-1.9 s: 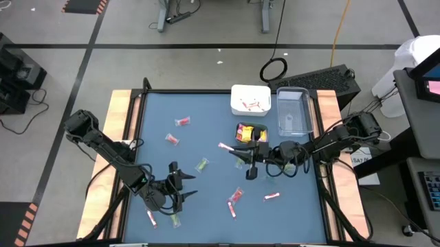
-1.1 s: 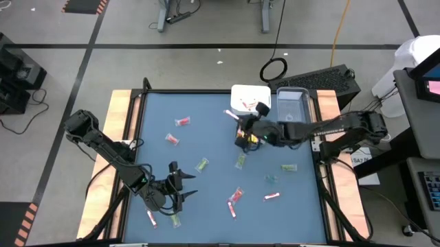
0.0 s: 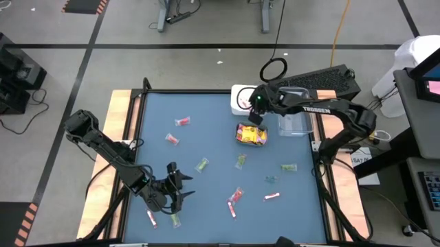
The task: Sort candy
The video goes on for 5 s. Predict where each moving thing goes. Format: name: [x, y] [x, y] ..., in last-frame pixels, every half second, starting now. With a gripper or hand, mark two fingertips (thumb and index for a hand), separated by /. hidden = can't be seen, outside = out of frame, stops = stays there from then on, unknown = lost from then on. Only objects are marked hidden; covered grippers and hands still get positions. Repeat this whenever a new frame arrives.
pink and white candy roll: [152, 219] [152, 219] hidden hidden [152, 219] [154, 219] [159, 214] [166, 211] [166, 210] [173, 204] [191, 196]
robot's left gripper: [193, 179]/[195, 192] [192, 182]/[193, 195] [178, 203]/[175, 217] [157, 212]/[149, 224] [154, 212]/[146, 224] [159, 213]/[151, 222] [162, 213]/[160, 216] [166, 211]/[165, 213] [167, 210]/[166, 212] [176, 203]/[175, 205] [200, 196]/[199, 199]
robot's right gripper: [254, 104]/[255, 103] [256, 104]/[258, 100] [249, 134]/[252, 127] [244, 178]/[245, 169] [235, 188]/[236, 179] [232, 189]/[232, 180] [232, 189]/[232, 180] [232, 189]/[232, 180] [231, 189]/[231, 180] [228, 191]/[228, 182] [215, 192]/[216, 183]

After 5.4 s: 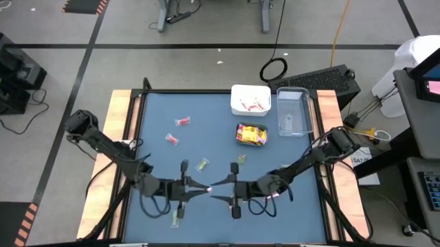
pink and white candy roll: [206, 190] [210, 187] [214, 185] [219, 182] [222, 188] [223, 187] [222, 178] [221, 170] [222, 167] [226, 146] [234, 123]
robot's left gripper: [210, 188]/[209, 191] [214, 186]/[213, 188] [213, 187]/[213, 190] [201, 177]/[202, 191] [198, 181]/[199, 195] [198, 181]/[198, 195] [198, 177]/[198, 190] [198, 176]/[199, 189] [200, 171]/[201, 184] [200, 169]/[202, 182] [205, 160]/[207, 172]
robot's right gripper: [210, 195]/[210, 185] [204, 190]/[204, 180] [204, 186]/[204, 185] [211, 180]/[212, 178] [216, 182]/[216, 181] [216, 182]/[216, 180] [214, 175]/[214, 172] [213, 173]/[214, 170] [213, 173]/[214, 170] [219, 148]/[221, 145] [239, 107]/[240, 105]

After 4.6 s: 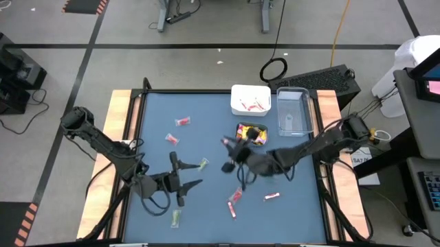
pink and white candy roll: [226, 142] hidden hidden hidden hidden [245, 97] stops
robot's left gripper: [201, 167]/[203, 180] [205, 159]/[207, 172] [206, 160]/[208, 173] [206, 160]/[208, 173] [207, 166]/[207, 179] [210, 174]/[210, 187] [214, 185]/[213, 197] [215, 195]/[212, 208] [209, 204]/[206, 218] stops
robot's right gripper: [222, 138]/[223, 136] [243, 101]/[244, 99] [250, 96]/[251, 94] [251, 98]/[254, 94] [254, 101]/[259, 95] [256, 140]/[260, 131] [252, 192]/[254, 182] [240, 212]/[243, 203] [240, 222]/[243, 212] [240, 220]/[243, 211] [235, 217]/[238, 208]

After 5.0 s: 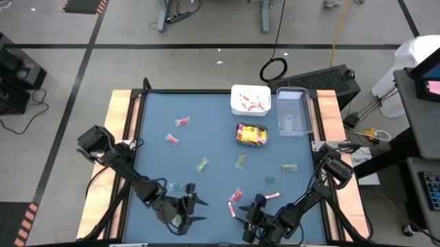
pink and white candy roll: [232, 210] [232, 210] [232, 210] [231, 209] [229, 208] [227, 209] [232, 204] [249, 187] [251, 178] [249, 163] [248, 152]
robot's left gripper: [208, 206]/[206, 219] [209, 206]/[206, 218] [209, 206]/[206, 218] [209, 206]/[206, 218] [209, 206]/[206, 218] [209, 206]/[206, 218] [216, 198]/[214, 211] [217, 187]/[215, 200] stops
robot's right gripper: [235, 217]/[238, 208] [236, 216]/[239, 208] [231, 215]/[234, 207] [231, 214]/[234, 205] [231, 211]/[232, 208] [230, 213]/[231, 211] [231, 209]/[231, 206] [258, 184]/[258, 181] [251, 185]/[251, 183] [252, 165]/[252, 163] [249, 154]/[250, 152]

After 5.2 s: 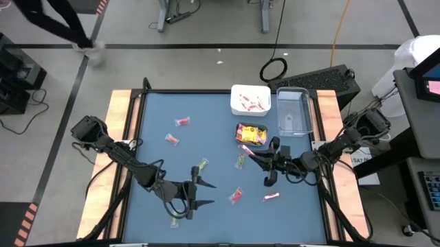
pink and white candy roll: [247, 150] [247, 152] [245, 157] [245, 157] [249, 137] [241, 108] [250, 100] hidden [247, 103] stops
robot's right gripper: [250, 154]/[250, 152] [250, 154]/[250, 152] [248, 158]/[249, 156] [249, 157]/[249, 155] [251, 144]/[252, 142] [244, 113]/[246, 112] [253, 97]/[254, 95] [254, 103]/[255, 101] [254, 102]/[257, 98] [256, 132]/[259, 126] [269, 184]/[269, 177]

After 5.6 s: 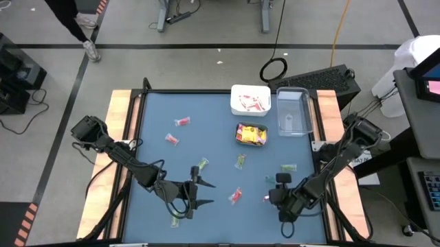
pink and white candy roll: [272, 196] [270, 199] [268, 202] [253, 206] [248, 192] [253, 163] [244, 154] [242, 149] [243, 137] [245, 125] [245, 118]
hand on the left: outside outside [60, 5]/[59, 14] [111, 8]/[111, 17] [164, 16]/[163, 25] [177, 16]/[175, 25] [155, 7]/[153, 16] [117, 9]/[113, 17] outside outside outside
hand on the right: outside outside outside outside outside outside outside [153, 20]/[157, 25] [98, 50]/[104, 55] [43, 80]/[51, 85] [10, 98]/[19, 102]
robot's left gripper: [216, 188]/[214, 201] [215, 187]/[214, 201] [215, 187]/[214, 201] [216, 187]/[214, 201] [216, 187]/[215, 200] [216, 187]/[215, 200] [219, 177]/[219, 190] [219, 177]/[218, 190] [219, 177]/[218, 190] [221, 167]/[221, 179] [222, 164]/[222, 176]
robot's right gripper: [273, 202]/[273, 195] [273, 201]/[272, 195] [269, 204]/[268, 203] [253, 207]/[253, 206] [248, 193]/[248, 191] [253, 165]/[253, 163] [243, 155]/[243, 153] [241, 150]/[241, 149] [241, 147]/[241, 145] [242, 136]/[242, 135] [246, 110]/[247, 109]

